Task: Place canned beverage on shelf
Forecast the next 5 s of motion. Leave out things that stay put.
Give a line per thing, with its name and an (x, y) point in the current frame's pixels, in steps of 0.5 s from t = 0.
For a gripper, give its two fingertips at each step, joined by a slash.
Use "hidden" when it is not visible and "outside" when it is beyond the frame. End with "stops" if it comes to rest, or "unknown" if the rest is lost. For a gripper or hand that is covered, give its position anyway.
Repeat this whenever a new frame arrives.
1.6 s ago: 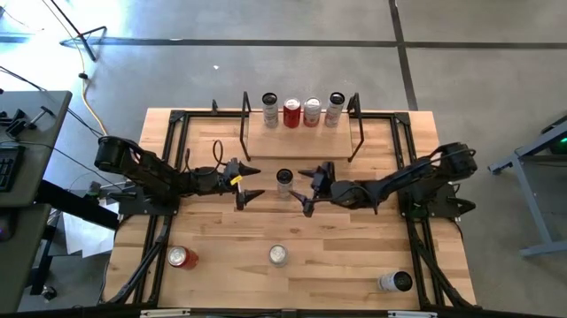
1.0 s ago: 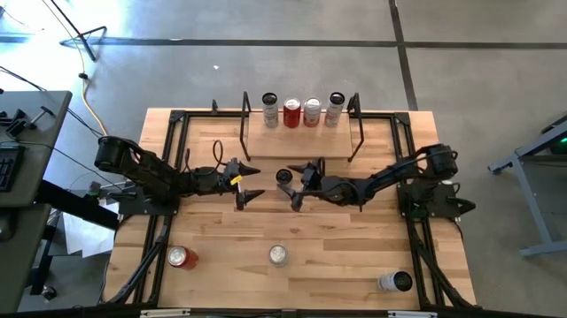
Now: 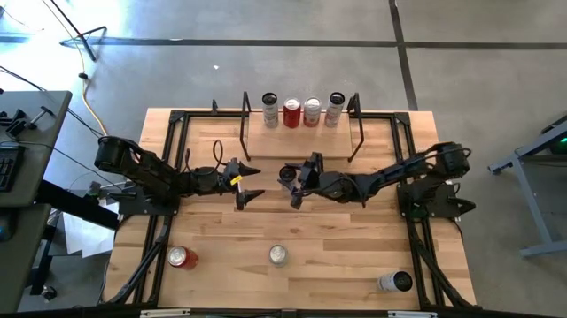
tall silver can with black lid: (287, 180) (307, 159) (328, 138) (333, 130) (329, 130) (328, 129) (330, 127) stops
robot's right gripper: (278, 178)/(284, 165) (313, 163)/(314, 146) (332, 129)/(332, 114) (325, 126)/(325, 113) (320, 126)/(321, 114) (319, 125)/(321, 112) (320, 126)/(323, 110) (321, 122)/(325, 105) (331, 118)/(335, 104) (337, 113)/(338, 112) (324, 117)/(324, 117)

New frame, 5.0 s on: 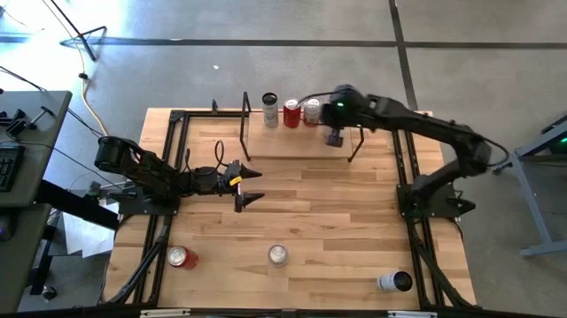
robot's left gripper: (262, 175)/(265, 194) (262, 175)/(265, 195) (262, 175)/(265, 195) (262, 175)/(265, 195) (262, 175)/(265, 195) (263, 178)/(264, 198) (266, 177)/(269, 197) (278, 197)/(279, 201) (267, 229)/(267, 229) (261, 249)/(261, 249) (265, 248)/(265, 255)
robot's right gripper: (324, 117)/(324, 117) (320, 112)/(320, 112) (329, 107)/(329, 107) (324, 112)/(324, 112) (330, 109)/(330, 109) (314, 99)/(314, 99) (325, 129)/(325, 129) (328, 161)/(328, 161) (325, 214)/(325, 214) (305, 253)/(302, 241) (285, 263)/(286, 240)

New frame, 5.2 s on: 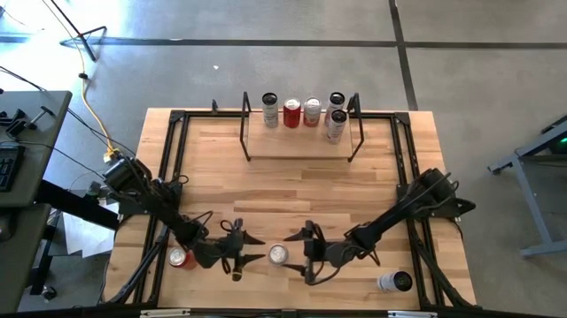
short silver and red can: (278, 255) (278, 254) (280, 248) (284, 203) (287, 158) (290, 141) (292, 137) stops
robot's left gripper: (265, 244)/(266, 255) (267, 238)/(268, 247) (264, 238)/(266, 247) (263, 239)/(264, 247) (263, 242)/(264, 247) (264, 242)/(264, 246) (264, 242)/(264, 246) (264, 242)/(264, 246) (264, 243)/(264, 247) (268, 232)/(269, 236) (278, 186)/(279, 188)
robot's right gripper: (282, 264)/(283, 242) (272, 262)/(274, 240) (272, 259)/(274, 239) (279, 215)/(279, 195) (282, 160)/(281, 143) (284, 146)/(284, 130) (286, 141)/(287, 125) (287, 136)/(291, 120) (287, 135)/(292, 118) (287, 133)/(292, 116) (313, 128)/(315, 123)

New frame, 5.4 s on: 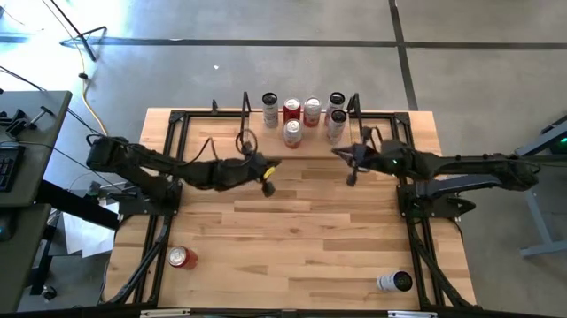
short silver and red can: (292, 134) (292, 134) (295, 133) (296, 132) (302, 133) (304, 132) (306, 132) (307, 132) (308, 132) (312, 131) (314, 131)
robot's left gripper: (281, 160)/(281, 160) (281, 141)/(281, 141) (286, 136)/(286, 136) (284, 131)/(284, 131) (292, 135)/(292, 135) (294, 134)/(294, 134) (297, 133)/(297, 133) (300, 132)/(300, 132) (296, 128)/(296, 128) (304, 130)/(304, 130) (302, 133)/(302, 133)
robot's right gripper: (331, 149)/(331, 149) (338, 161)/(338, 161) stops

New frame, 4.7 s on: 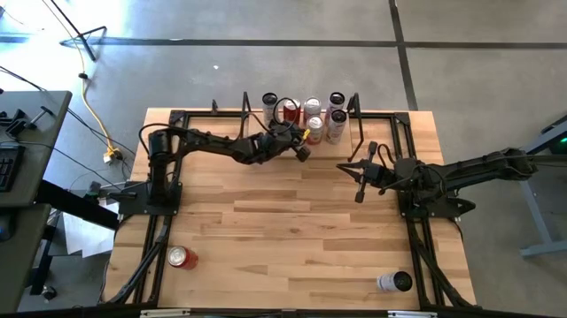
red soda can: (183, 258) (183, 258) (183, 258) hidden hidden hidden (185, 258) (192, 256) (215, 246) (223, 236) hidden
robot's left gripper: (304, 130)/(304, 130) (299, 142)/(299, 142) (264, 207)/(264, 207) (216, 247)/(216, 248) (190, 253)/(195, 267) (172, 248)/(181, 267) (172, 250)/(181, 268) (181, 245)/(191, 262) (208, 242)/(221, 257) (215, 234)/(230, 246) (227, 221)/(240, 231)

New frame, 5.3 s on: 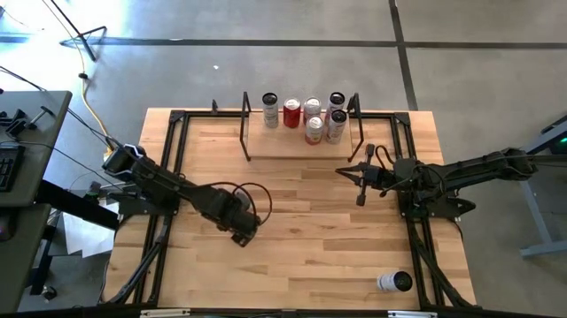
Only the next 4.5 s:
red soda can: (239, 203) (240, 206) hidden hidden hidden (271, 169) (282, 148) (284, 137) stops
robot's left gripper: (225, 219)/(239, 232) (229, 213)/(237, 232) (233, 209)/(236, 230) (235, 212)/(237, 230) (251, 191)/(253, 208) (265, 154)/(267, 171) (279, 135)/(279, 151) (283, 126)/(284, 142) stops

